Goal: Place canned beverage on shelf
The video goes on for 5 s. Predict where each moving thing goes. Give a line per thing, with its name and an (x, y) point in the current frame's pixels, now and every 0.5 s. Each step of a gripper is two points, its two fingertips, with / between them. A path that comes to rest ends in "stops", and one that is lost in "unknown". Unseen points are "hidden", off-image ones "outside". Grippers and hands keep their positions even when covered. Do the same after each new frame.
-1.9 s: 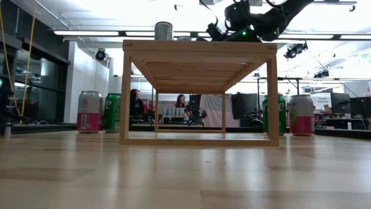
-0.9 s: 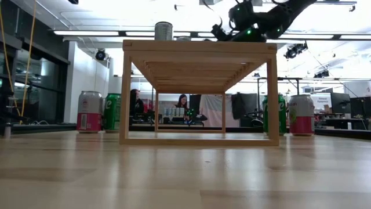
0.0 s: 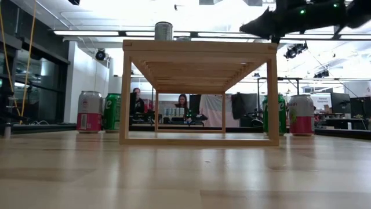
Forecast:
robot's left gripper: outside outside outside outside outside outside (110, 4)/outside (110, 4)/outside (110, 4)/outside (112, 7)/outside (112, 7)/outside
robot's right gripper: (239, 28)/(239, 28) (240, 12)/(240, 12) (240, 12)/(240, 12) (240, 12)/(240, 12) (240, 12)/(240, 12) (240, 12)/(240, 12) (240, 12)/(240, 12) (240, 12)/(240, 12) (240, 12)/(240, 12) (240, 12)/(240, 12) outside

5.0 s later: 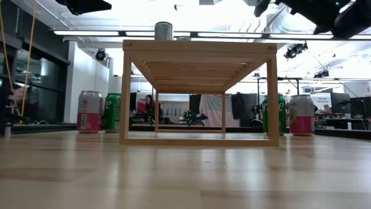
robot's right gripper: outside outside outside outside/(275, 5) outside outside outside outside outside outside outside

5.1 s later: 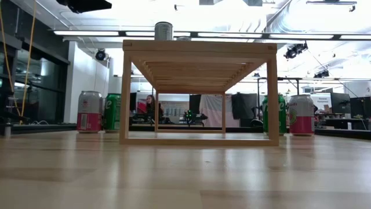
slim silver beverage can: hidden (204, 2) (148, 0) (137, 1) (132, 0) (124, 0) (109, 0) hidden hidden hidden (117, 0)
robot's left gripper: (112, 5)/outside (113, 4)/outside outside outside (126, 5)/outside (124, 11)/outside (126, 2)/outside (125, 7)/(120, 1) (115, 4)/outside outside outside
robot's right gripper: outside outside outside outside outside outside outside outside (179, 0)/(183, 10) outside/(159, 1) outside

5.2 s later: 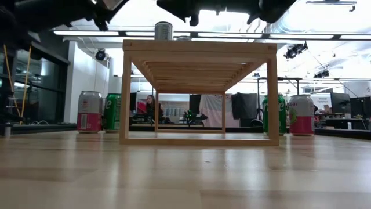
slim silver beverage can: (117, 0) (141, 1) (147, 3) (159, 5) (182, 11) (198, 24) (194, 31) (190, 37) (189, 42) stops
robot's left gripper: outside (156, 2)/outside (159, 8)/outside (158, 17)/(157, 0) (133, 5)/outside (113, 7)/outside stops
robot's right gripper: outside/(157, 2) outside outside outside outside (187, 7)/(200, 9) (183, 32)/(191, 36) (179, 41)/(187, 44) (179, 45)/(187, 49) stops

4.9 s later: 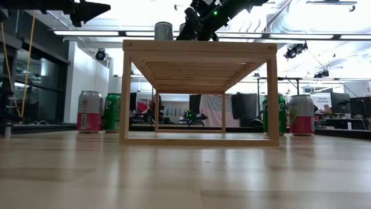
robot's left gripper: (112, 7)/outside (112, 7)/outside (112, 7)/outside (112, 8)/outside (112, 10)/outside (113, 13)/outside (113, 18)/(113, 5) (113, 12)/outside (115, 21)/(118, 14) (129, 39)/(129, 39) (142, 55)/(142, 55)
robot's right gripper: (177, 43)/(185, 47) (176, 42)/(185, 47) (179, 41)/(189, 46) (200, 41)/(207, 47) (214, 47)/(220, 52) (230, 52)/(235, 50) (250, 64)/(255, 58) (227, 33)/(237, 43) (212, 52)/(214, 52) (211, 49)/(211, 49) (207, 53)/(207, 53)

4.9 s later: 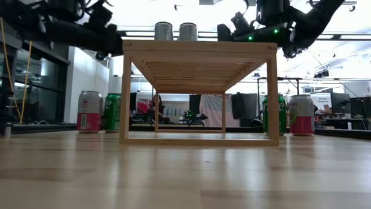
robot's left gripper: (140, 52)/(140, 52) (148, 63)/(148, 63) (148, 63)/(148, 63) (144, 62)/(144, 62) (116, 29)/(116, 29) (106, 12)/(106, 12) (107, 13)/(107, 13) (106, 12)/(106, 12) outside outside outside
robot's right gripper: (207, 54)/(207, 54) (200, 51)/(200, 51) (195, 56)/(195, 56) (198, 59)/(198, 59) (208, 44)/(208, 44) (208, 14)/(208, 14) (210, 14)/(210, 14) (216, 12)/(216, 12) stops

